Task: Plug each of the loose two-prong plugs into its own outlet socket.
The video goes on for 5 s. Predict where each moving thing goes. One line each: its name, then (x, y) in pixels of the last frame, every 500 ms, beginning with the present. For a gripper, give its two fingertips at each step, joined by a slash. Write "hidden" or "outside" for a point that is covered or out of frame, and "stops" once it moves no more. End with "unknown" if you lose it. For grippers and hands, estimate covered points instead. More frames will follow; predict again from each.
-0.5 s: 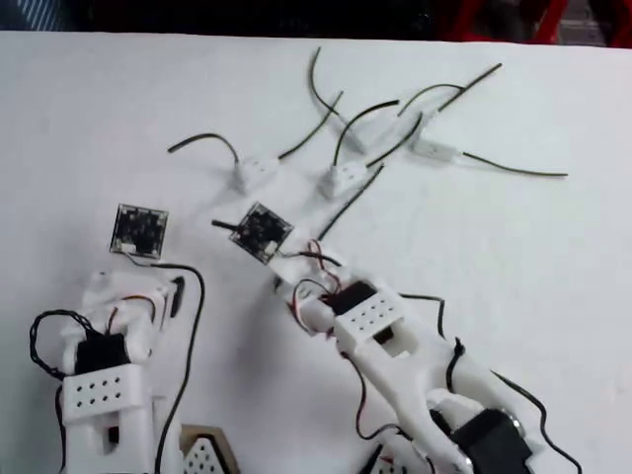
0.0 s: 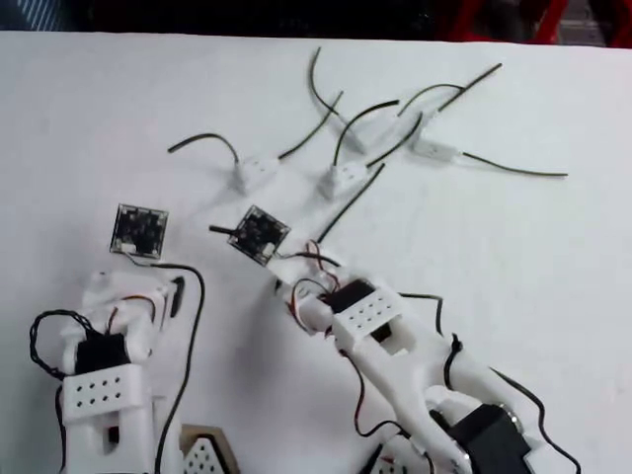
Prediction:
white plug and socket with wires: (298, 263) (323, 231) (349, 199) stops
left gripper: (170, 279)/(180, 278) (170, 279)/(180, 278) (170, 279)/(180, 278) (169, 278)/(179, 277) (161, 275)/(171, 275) (135, 270)/(144, 271) (132, 267)/(141, 268) (144, 285)/(153, 287) (158, 308)/(167, 311) (159, 315)/(169, 317) (161, 322)/(170, 324)
right gripper: (279, 281)/(301, 262) (307, 243)/(329, 229) (335, 204)/(357, 196) (328, 221)/(345, 215) (322, 232)/(334, 229) (331, 243)/(340, 241) (363, 274)/(371, 273) (373, 300)/(381, 299) (376, 324)/(384, 322) (377, 327)/(385, 325) (377, 330)/(385, 328)

